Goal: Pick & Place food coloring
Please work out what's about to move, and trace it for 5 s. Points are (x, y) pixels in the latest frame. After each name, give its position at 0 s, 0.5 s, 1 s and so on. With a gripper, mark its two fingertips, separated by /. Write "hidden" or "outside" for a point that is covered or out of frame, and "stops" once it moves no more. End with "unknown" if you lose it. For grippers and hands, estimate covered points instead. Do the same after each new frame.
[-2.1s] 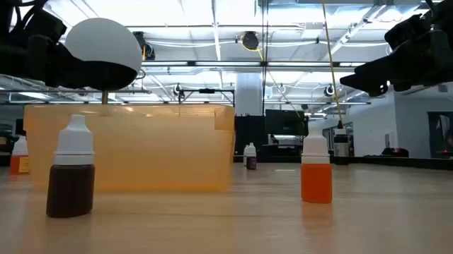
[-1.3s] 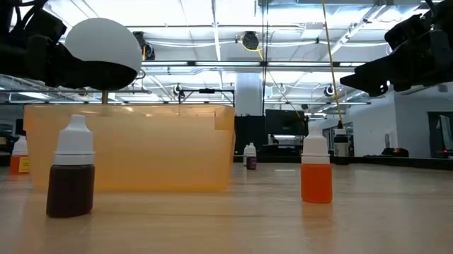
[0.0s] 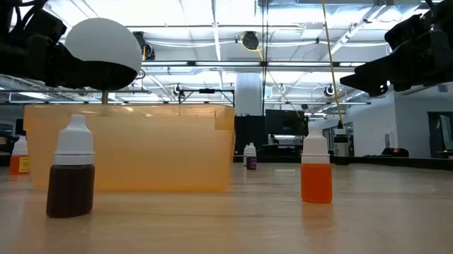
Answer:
robot's right gripper: (354, 87)/(342, 94) (354, 87)/(342, 94) (354, 87)/(342, 94) (354, 87)/(342, 94) (354, 87)/(342, 94) (354, 87)/(342, 94) (350, 75)/(342, 93) (343, 73)/(339, 89) (341, 76)/(338, 90) (320, 63)/(330, 66) (265, 78)/(272, 83)

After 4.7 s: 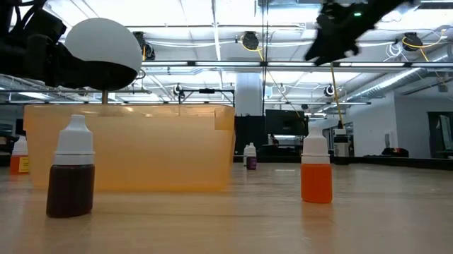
dark red food coloring bottle: (247, 156) (247, 156) (247, 156) (247, 156) (247, 156) (247, 156) (247, 156) (246, 150) (235, 120) (199, 93) hidden
robot's right gripper: (301, 59)/(310, 63) (252, 106)/(258, 107) (245, 150)/(250, 148) (244, 149)/(249, 149) (244, 149)/(249, 149) (246, 160)/(250, 159) (243, 157)/(247, 156) (244, 157)/(246, 156) (233, 119)/(234, 119) (189, 71)/(190, 71) (190, 138)/(190, 138)

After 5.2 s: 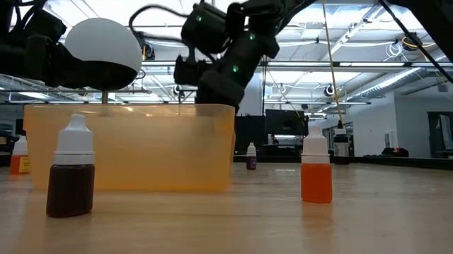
purple food coloring bottle: (251, 157) (251, 157) (251, 157) (251, 157) (251, 157) (251, 157) (251, 157) (251, 157) (251, 157) (248, 140) (233, 93)
robot's right gripper: (192, 151)/(193, 151) (190, 154)/(190, 153) (186, 125)/(188, 127) (243, 113)/(244, 112) (248, 141)/(250, 139) (249, 149)/(251, 147) (248, 152)/(250, 151) (245, 156)/(248, 154) (249, 158)/(251, 157) (247, 151)/(248, 151) (239, 81)/(240, 81)

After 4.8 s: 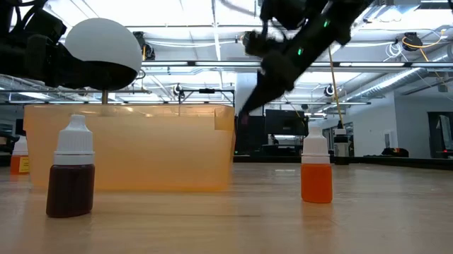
purple food coloring bottle: (243, 114) (217, 62) hidden hidden hidden hidden hidden hidden hidden hidden hidden
orange food coloring bottle: (316, 167) (316, 167) (316, 167) (316, 167) (316, 167) (316, 167) (316, 167) (316, 167) (316, 167) (316, 167) (314, 155)
translucent orange plastic tub: (130, 147) (130, 147) (130, 147) (136, 147) (141, 147) stops
robot's right gripper: (242, 111)/(243, 111) (216, 65)/(217, 65) (207, 129)/(208, 129) (204, 150)/(204, 150) (205, 154)/(205, 154) (205, 150)/(206, 150) (248, 43)/(247, 56) (310, 2)/(287, 32) (330, 152)/(301, 148) (333, 161)/(305, 159) (331, 176)/(307, 171)

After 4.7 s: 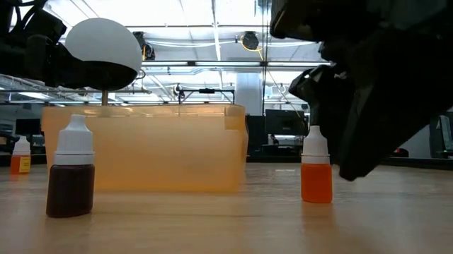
orange food coloring bottle: (316, 167) (313, 148) (309, 129) (306, 110) (226, 1) (199, 52) hidden hidden hidden hidden hidden
robot's right gripper: (337, 179)/(312, 174) (318, 172)/(297, 169) (313, 172)/(298, 169) (300, 110)/(293, 112) outside (190, 42)/(190, 45) (209, 161)/(209, 160) (206, 165)/(205, 164) (208, 165)/(208, 163) (216, 92)/(217, 97) (317, 88)/(316, 90)

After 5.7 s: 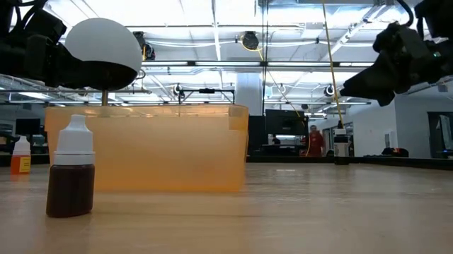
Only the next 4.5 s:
robot's left gripper: (113, 78)/(110, 73) (113, 78)/(110, 73) (113, 78)/(110, 73) (113, 75)/(111, 65) (108, 73)/(116, 63) (121, 94)/(130, 91) (128, 134)/(139, 136) (129, 149)/(134, 156) (143, 146)/(146, 153) (143, 146)/(145, 153)

